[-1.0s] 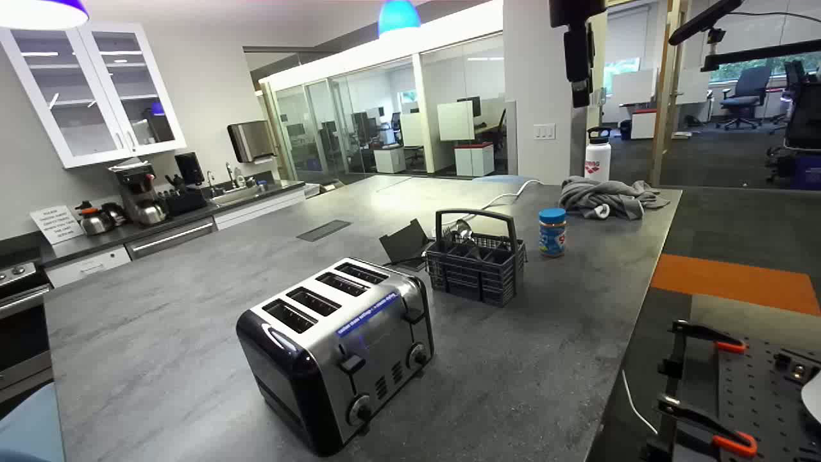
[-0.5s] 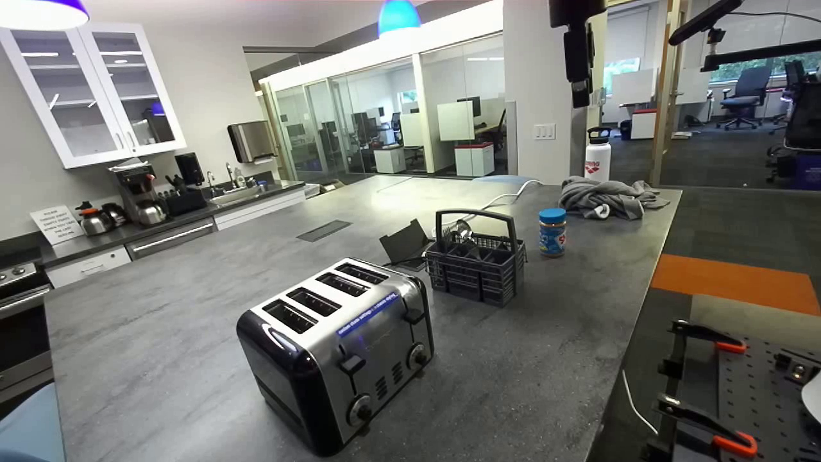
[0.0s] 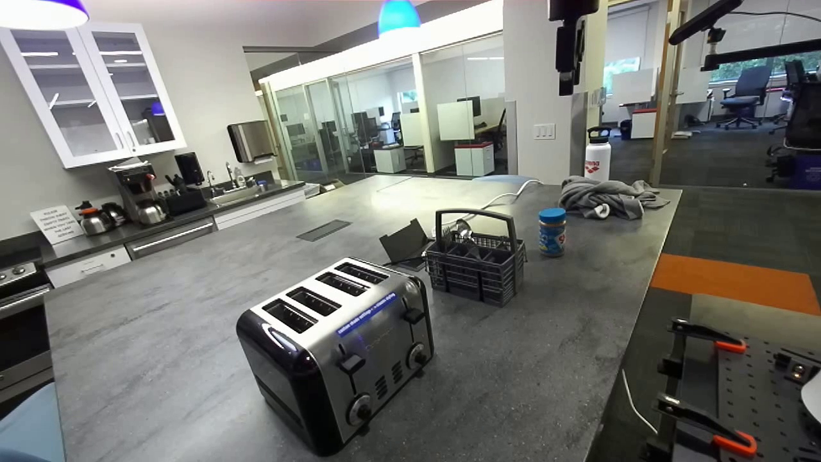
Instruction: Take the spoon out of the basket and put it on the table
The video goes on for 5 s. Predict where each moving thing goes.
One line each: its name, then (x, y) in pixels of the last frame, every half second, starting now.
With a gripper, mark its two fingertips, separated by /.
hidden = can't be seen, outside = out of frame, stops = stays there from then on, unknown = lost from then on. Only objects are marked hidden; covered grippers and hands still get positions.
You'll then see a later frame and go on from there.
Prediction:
gripper: (570, 86)/(565, 95) (550, 108)/(550, 111) (528, 128)/(532, 127) (520, 138)/(527, 139) (501, 176)/(510, 178) (480, 194)/(488, 196) (479, 200)/(488, 202) (469, 215)/(479, 218) (460, 221)/(469, 225) (459, 225)/(463, 227) (459, 224)/(460, 224)

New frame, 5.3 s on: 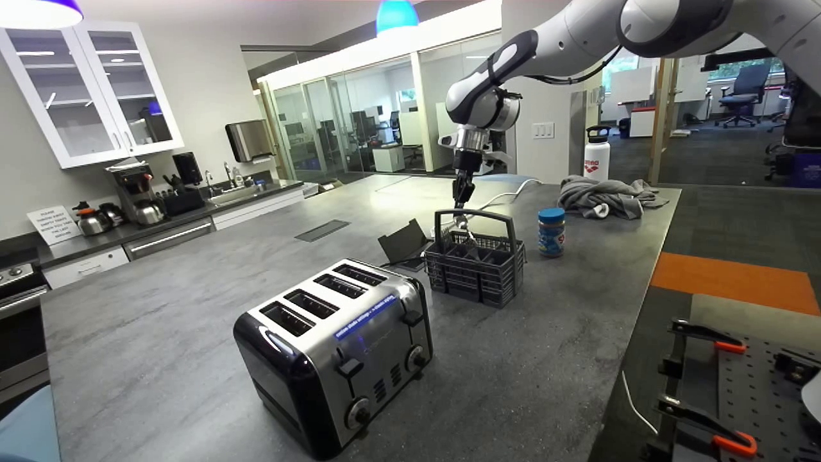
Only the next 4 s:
metal spoon: (467, 235) (469, 199) (498, 183) (539, 178) (555, 208) (572, 238) (582, 261) (581, 276) (580, 287)
gripper: (457, 216)/(457, 216) (452, 177)/(453, 177) (482, 144)/(483, 145) (526, 152)/(527, 152) (560, 185)/(561, 186) (579, 214)/(579, 215) (589, 237)/(588, 237) (589, 256)/(588, 256) (584, 258)/(581, 258)

